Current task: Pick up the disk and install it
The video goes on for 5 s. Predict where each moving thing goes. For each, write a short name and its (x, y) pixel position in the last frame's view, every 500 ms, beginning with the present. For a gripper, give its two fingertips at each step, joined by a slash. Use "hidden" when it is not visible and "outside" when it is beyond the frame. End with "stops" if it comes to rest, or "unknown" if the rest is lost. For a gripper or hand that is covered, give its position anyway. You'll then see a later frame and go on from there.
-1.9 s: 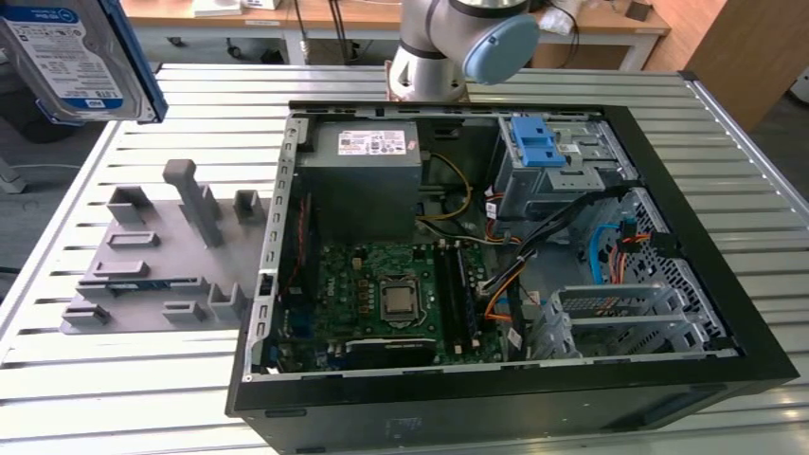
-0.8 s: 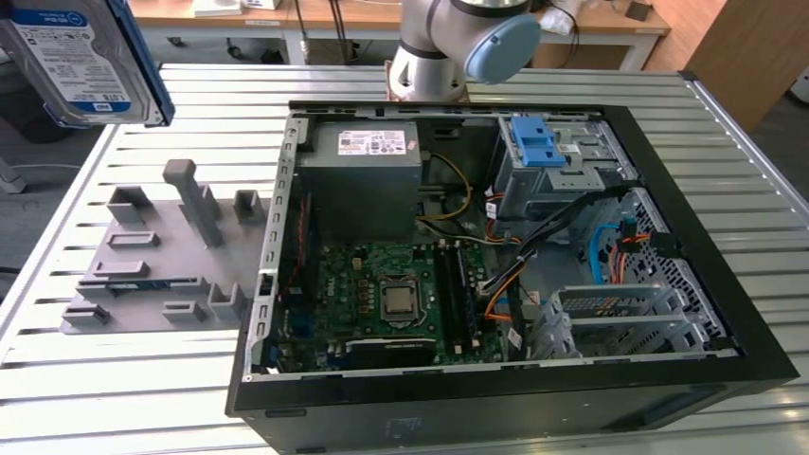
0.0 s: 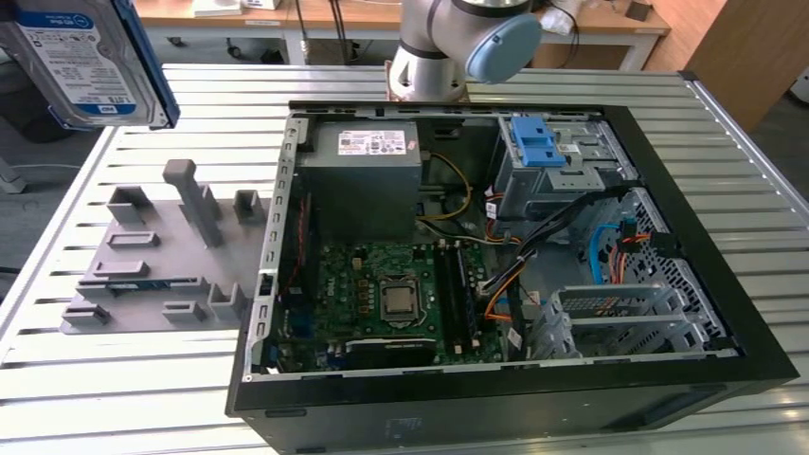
hard disk in blue caddy: (83, 49) (85, 50) (87, 52) (89, 53) (91, 54) (92, 55) (93, 57) (94, 58) (95, 60) (98, 61) (102, 62)
gripper: (26, 4)/(9, 20) (27, 5)/(10, 21) (29, 7)/(11, 22) (31, 8)/(14, 24) (33, 9)/(16, 25) (37, 11)/(20, 28) (38, 12)/(21, 28) (38, 13)/(21, 29) (37, 15)/(20, 31) (39, 16)/(22, 33) (43, 16)/(26, 33)

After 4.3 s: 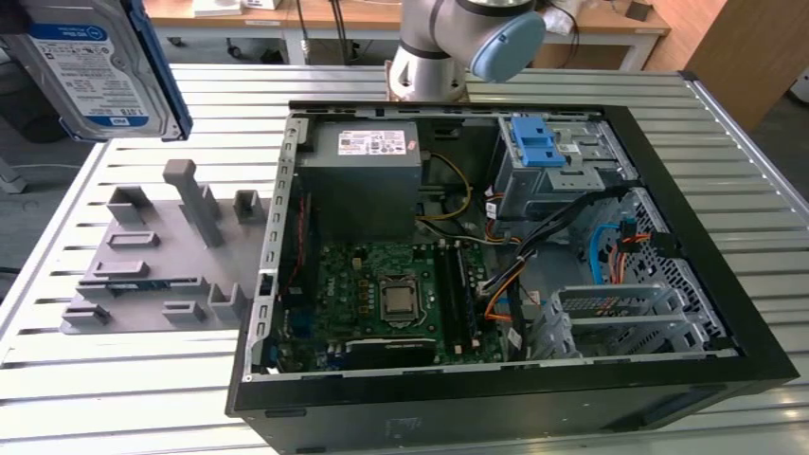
hard disk in blue caddy: (96, 61) (100, 61) (104, 62) (108, 63) (113, 64) (119, 65) (125, 66) (130, 67) (135, 68) (140, 69) (145, 70)
gripper: (38, 16)/(21, 32) (41, 16)/(24, 33) (45, 17)/(28, 34) (49, 18)/(33, 35) (55, 19)/(38, 36) (60, 20)/(44, 37) (66, 21)/(50, 38) (72, 22)/(57, 39) (78, 23)/(63, 41) (83, 24)/(68, 42) (88, 25)/(74, 43)

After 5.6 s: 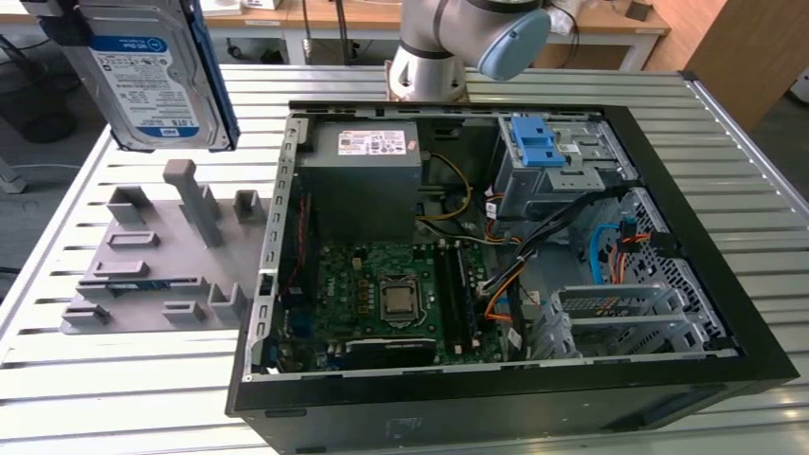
hard disk in blue caddy: (150, 72) (155, 74) (161, 75) (167, 77) (173, 79) (179, 80) (185, 82) (192, 83) (198, 85) (205, 87) (211, 88)
gripper: (95, 26)/(80, 44) (100, 28)/(86, 45) (106, 29)/(92, 47) (112, 31)/(99, 48) (119, 32)/(105, 50) (125, 34)/(112, 52) (131, 36)/(119, 54) (138, 37)/(126, 56) (145, 39)/(133, 58) (152, 41)/(141, 60) (160, 43)/(148, 62)

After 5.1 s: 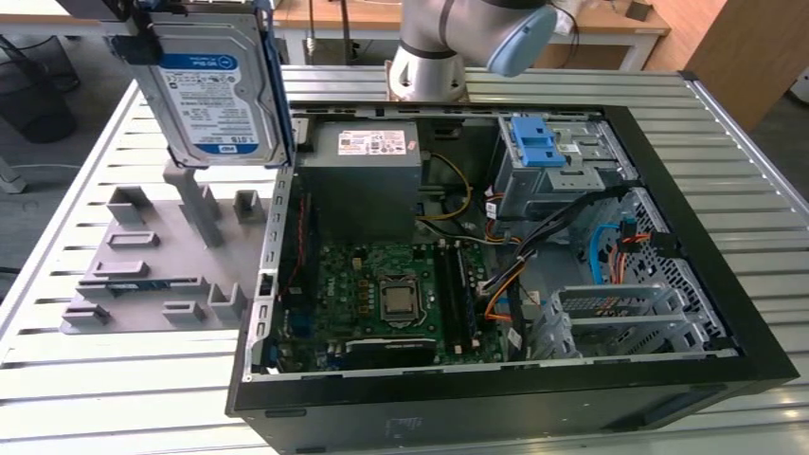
hard disk in blue caddy: (212, 88) (220, 90) (226, 91) (236, 92) (245, 92) (255, 92) (266, 94) (276, 94) (285, 94) (295, 94) (304, 94)
gripper: (161, 43)/(150, 62) (170, 44)/(159, 63) (178, 45)/(168, 64) (187, 46)/(177, 65) (197, 47)/(187, 66) (207, 47)/(198, 67) (218, 48)/(210, 67) (229, 49)/(221, 68) (239, 49)/(232, 68) (250, 49)/(244, 68) (259, 49)/(253, 69)

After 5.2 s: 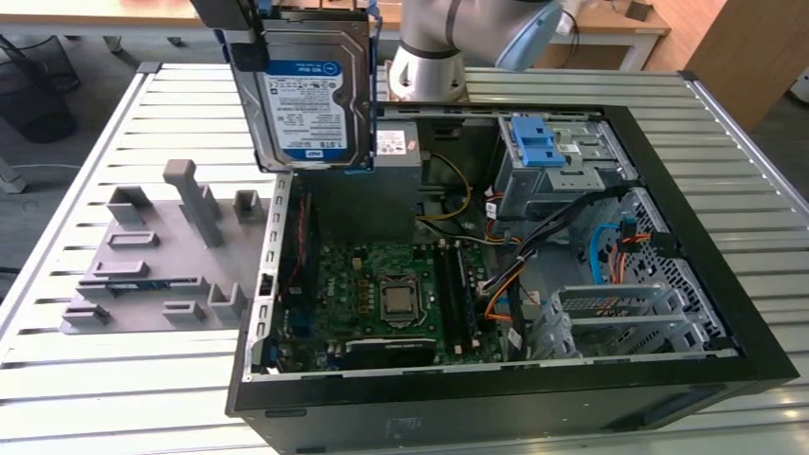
hard disk in blue caddy: (307, 94) (316, 94) (325, 94) (334, 94) (342, 94) (350, 94) (358, 94) (366, 94) (375, 94) (384, 94) (392, 94)
gripper: (263, 49)/(257, 69) (272, 50)/(267, 69) (281, 50)/(276, 69) (290, 50)/(286, 69) (299, 50)/(295, 69) (307, 50)/(303, 69) (316, 50)/(313, 69) (324, 50)/(322, 69) (333, 50)/(331, 69) (342, 50)/(341, 69) (351, 50)/(350, 69)

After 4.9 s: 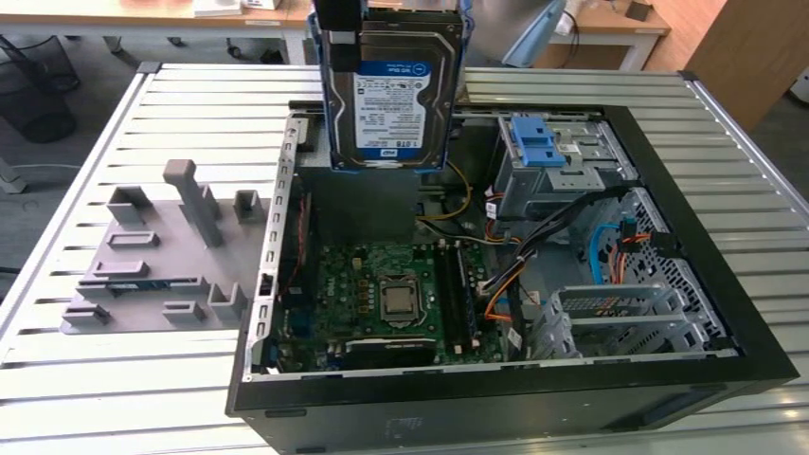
hard disk in blue caddy: (391, 94) (399, 94) (407, 94) (416, 94) (425, 94) (434, 94) (443, 94) (453, 94) (456, 94) (460, 94) (463, 94)
gripper: (350, 50)/(348, 69) (359, 51)/(358, 69) (368, 51)/(368, 69) (376, 51)/(376, 69) (384, 51)/(385, 69) (393, 51)/(394, 69) (401, 51)/(403, 69) (411, 51)/(413, 70) (419, 51)/(421, 70) stops

